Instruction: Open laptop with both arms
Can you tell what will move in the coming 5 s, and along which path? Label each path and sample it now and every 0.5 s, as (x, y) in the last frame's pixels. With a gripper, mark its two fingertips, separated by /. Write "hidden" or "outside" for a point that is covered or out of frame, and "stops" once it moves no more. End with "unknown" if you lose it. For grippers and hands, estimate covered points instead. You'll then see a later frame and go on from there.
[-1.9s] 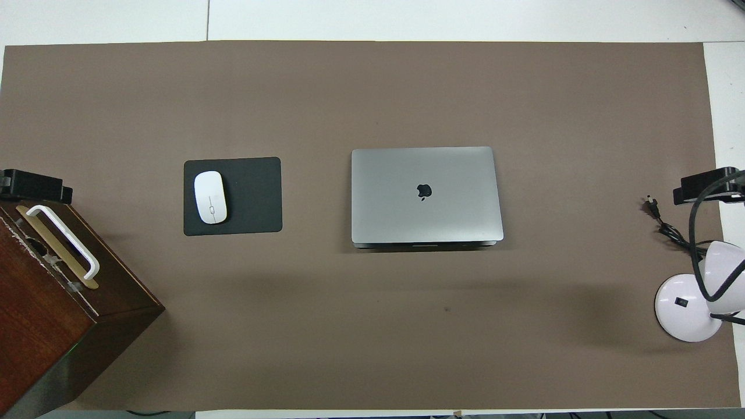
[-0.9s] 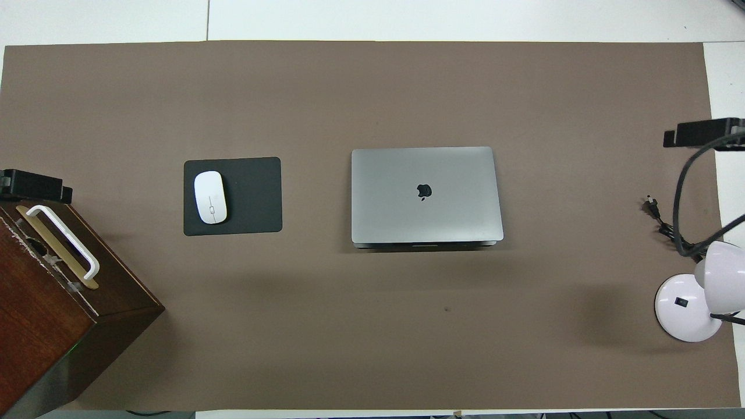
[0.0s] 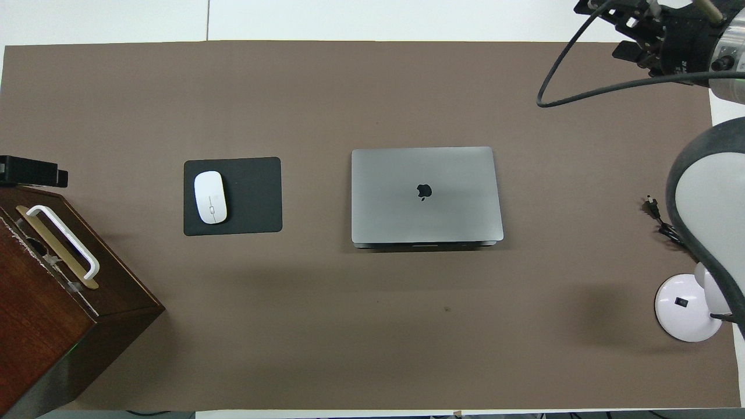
robot's left gripper: (59, 177)/outside (63, 169)/outside (46, 169)/(38, 170) (91, 146)/(90, 146) (168, 157)/(167, 157) (212, 178)/(212, 178) (250, 194)/(250, 194) (288, 213)/(288, 213) (321, 232)/(321, 232) (333, 244)/(333, 244) (336, 243)/(335, 243)
robot's right gripper: (618, 44)/(583, 1) (554, 41)/outside (511, 99)/(514, 44) (492, 168)/(492, 122) (481, 212)/(477, 170) (477, 240)/(471, 200) (478, 258)/(470, 220) (475, 267)/(466, 228) (481, 265)/(467, 229) (489, 255)/(475, 220) (495, 247)/(491, 209)

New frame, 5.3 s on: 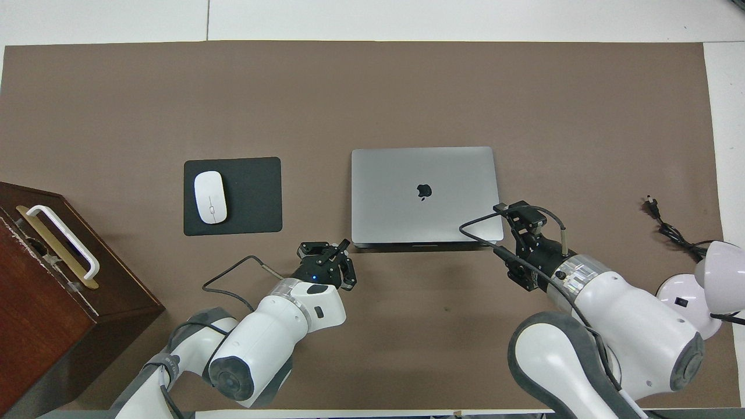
robot's left gripper: (346, 241)/(346, 241) (352, 234)/(352, 234) (353, 232)/(352, 231) (354, 230)/(354, 229) stops
robot's right gripper: (496, 246)/(496, 207) (482, 249)/(483, 211) (477, 245)/(477, 206) (475, 244)/(475, 206) (475, 244)/(474, 206) (475, 245)/(474, 207) (475, 241)/(474, 202) (476, 233)/(476, 195) (476, 222)/(477, 183) (469, 200)/(471, 159) (463, 170)/(469, 127)

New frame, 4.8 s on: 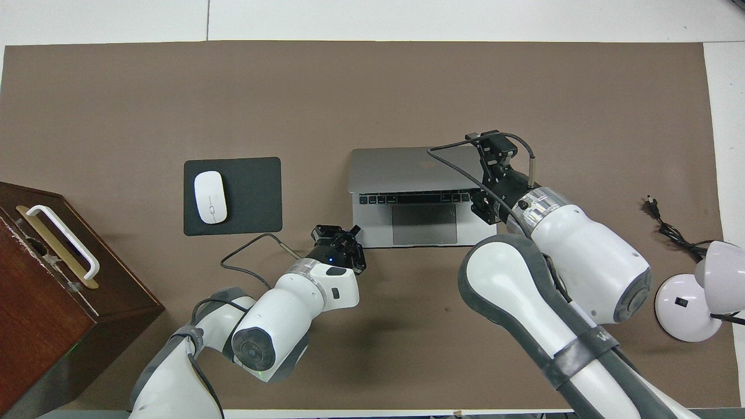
silver laptop: (425, 197) (425, 196) (426, 182) (427, 174) stops
robot's left gripper: (357, 227)/(356, 227) (357, 227)/(356, 227) (357, 227)/(356, 227) (357, 227)/(356, 227) (357, 227)/(356, 227) (352, 219)/(352, 219) (335, 206)/(335, 206) (307, 205)/(306, 205) (259, 206)/(256, 204) (230, 208)/(195, 191) (159, 207)/(104, 191)
robot's right gripper: (464, 179)/(469, 137) (468, 149)/(476, 104) (479, 121)/(489, 74) (479, 109)/(488, 62) (464, 97)/(478, 46) (482, 49)/outside outside outside (695, 22)/(628, 11) (722, 135)/(652, 128) (718, 202)/(656, 191)

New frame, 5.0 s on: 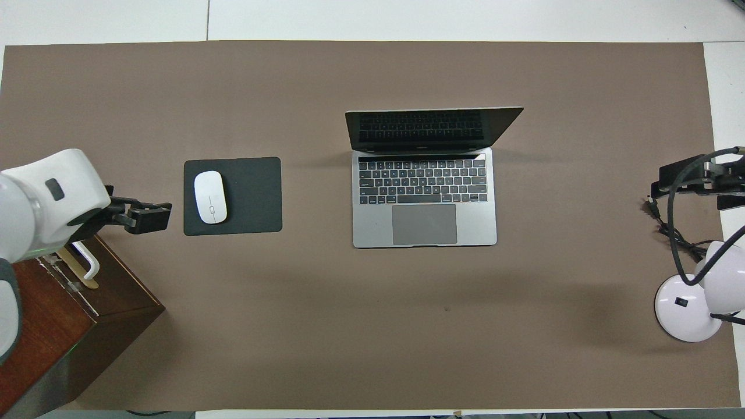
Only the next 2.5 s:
robot's left gripper: (162, 207)/(107, 191) (85, 199)/(23, 191) (50, 192)/outside (57, 193)/outside (59, 191)/outside (57, 185)/outside
robot's right gripper: (719, 201)/(656, 190) (708, 185)/(648, 173) stops

